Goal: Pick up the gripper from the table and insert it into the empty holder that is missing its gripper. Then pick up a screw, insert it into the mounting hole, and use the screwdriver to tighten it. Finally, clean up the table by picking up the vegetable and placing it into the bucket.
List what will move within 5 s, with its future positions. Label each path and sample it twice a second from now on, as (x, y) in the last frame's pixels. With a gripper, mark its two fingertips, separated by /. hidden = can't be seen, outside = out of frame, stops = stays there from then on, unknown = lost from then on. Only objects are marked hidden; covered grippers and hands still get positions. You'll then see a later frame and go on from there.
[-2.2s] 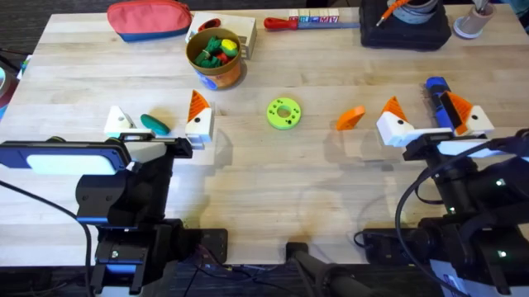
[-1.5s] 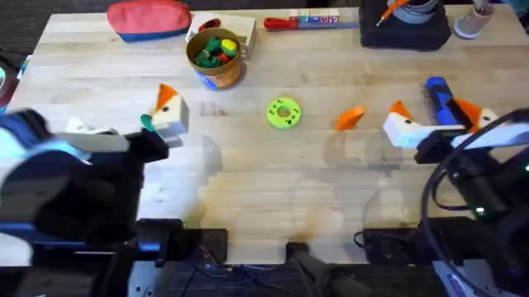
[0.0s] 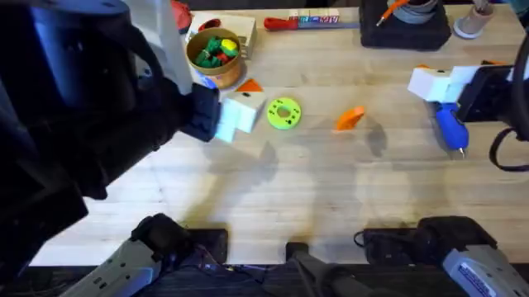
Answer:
left gripper: (174, 68)/(251, 78) (203, 48)/(281, 66) (210, 47)/(291, 75) (211, 78)/(292, 117) (212, 103)/(282, 141) (213, 106)/(281, 143) (217, 108)/(284, 147) (230, 116)/(291, 160) stops
right gripper: (420, 65)/(484, 61) (420, 65)/(484, 61) (420, 65)/(484, 61) (420, 65)/(484, 61) (420, 65)/(484, 61) (420, 65)/(484, 61) (415, 66)/(478, 61) (387, 77)/(440, 61) (344, 112)/(377, 75) (347, 113)/(370, 85) (349, 113)/(363, 96)

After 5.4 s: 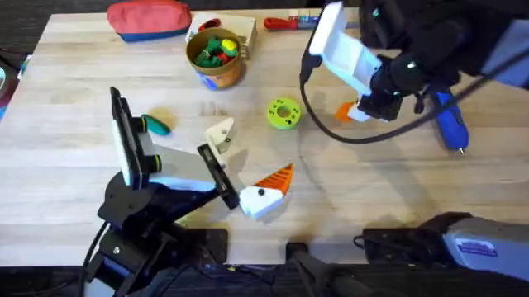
orange gripper finger: (349, 111) (322, 108) (295, 105) (268, 122) (251, 133) (242, 134) (236, 131) stops
left gripper: (232, 118)/(293, 163) (232, 118)/(293, 163) (232, 118)/(293, 163) (232, 118)/(292, 162) (230, 117)/(291, 160) (228, 116)/(289, 157) (225, 115)/(287, 153) (260, 123)/(290, 159) stops
right gripper: (351, 113)/(358, 104) (328, 104)/(333, 105) (304, 96)/(308, 107) (275, 111)/(280, 123) (257, 120)/(262, 132) (246, 120)/(251, 132) (236, 117)/(242, 130) (228, 127)/(238, 137) (245, 105)/(264, 116) (265, 100)/(284, 101) (281, 110)/(293, 99)

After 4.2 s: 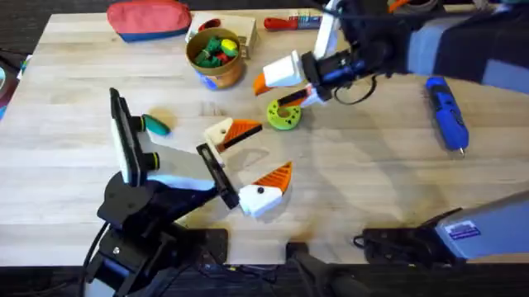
right gripper: (255, 95)/(278, 103) (272, 103)/(289, 99) (278, 119)/(288, 107) (275, 116)/(282, 110) (278, 115)/(281, 111) (295, 100)/(298, 97) (273, 104)/(277, 101) (228, 121)/(232, 118) (222, 130)/(225, 126) (218, 134)/(226, 126) (214, 139)/(228, 125)

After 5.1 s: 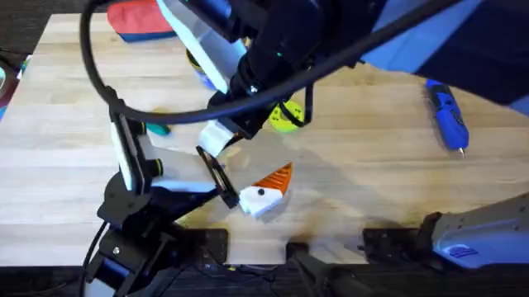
orange gripper finger: (237, 134) (237, 133) (237, 132) (252, 149) stops
small black screw: hidden (223, 130) (223, 130) (236, 150) stops
blue electric screwdriver: (447, 115) (447, 115) (447, 115) (447, 115) (447, 115) (447, 115) (447, 115) (447, 115) (446, 115) (452, 97) (464, 67)
left gripper: (262, 126)/(292, 163) (262, 125)/(292, 163) (262, 125)/(292, 163) (275, 140)/(277, 143) stops
right gripper: (213, 139)/(228, 125) (294, 95)/(325, 72) (360, 128)/(396, 104) (350, 184)/(370, 148) (334, 125)/(363, 96) (384, 89)/(409, 70) (453, 81)/(493, 79) (429, 100)/(466, 91) (421, 104)/(449, 95) (439, 76)/(461, 74) (468, 34)/(487, 39)

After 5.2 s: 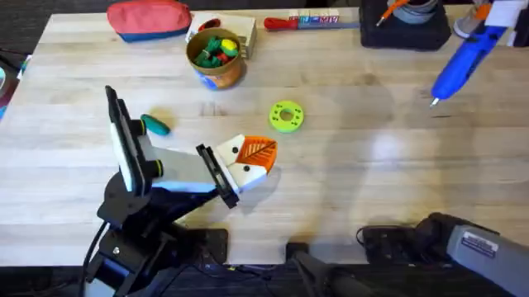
blue electric screwdriver: (469, 55) (368, 41) (300, 42) (255, 56) (218, 66) (216, 65) (215, 66) (216, 67) hidden hidden hidden
right gripper: (479, 17)/(498, 25) (366, 7)/(384, 7) (287, 15)/(304, 7) (232, 34)/(245, 20) (187, 50)/(198, 30) (187, 50)/(197, 30) (186, 50)/(197, 31) (187, 52)/(198, 32) (228, 53)/(237, 32) (280, 55)/(284, 32) (332, 56)/(332, 31)

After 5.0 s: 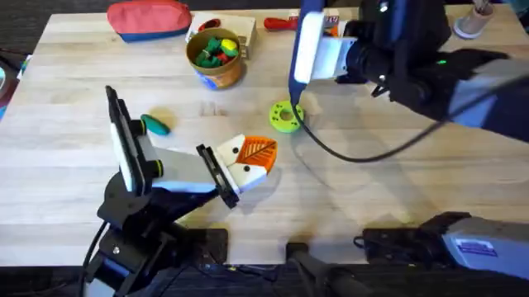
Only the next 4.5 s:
orange gripper finger: (252, 149) (252, 149) (244, 140) (219, 125) (160, 111) hidden (154, 101) (164, 103) (160, 113) (161, 94)
small black screw: (236, 150) (236, 150) (228, 139) (203, 125) (137, 113) hidden hidden hidden hidden hidden
green toy cucumber: (155, 125) (155, 125) (155, 125) (155, 125) (155, 125) (155, 125) (155, 125) (155, 125) (154, 126) (160, 104)
left gripper: (275, 140)/(277, 143) (275, 140)/(277, 143) (268, 132)/(284, 151) (242, 116)/(278, 147) (176, 99)/(227, 101) (153, 92)/(203, 76) (156, 110)/(125, 141) (167, 112)/(141, 140) (166, 119)/(147, 137) (170, 99)/(155, 110)
right gripper: (332, 56)/(332, 31) (331, 87)/(331, 64) (328, 103)/(347, 50) (329, 80)/(379, 19) (326, 75)/(375, 17) stops

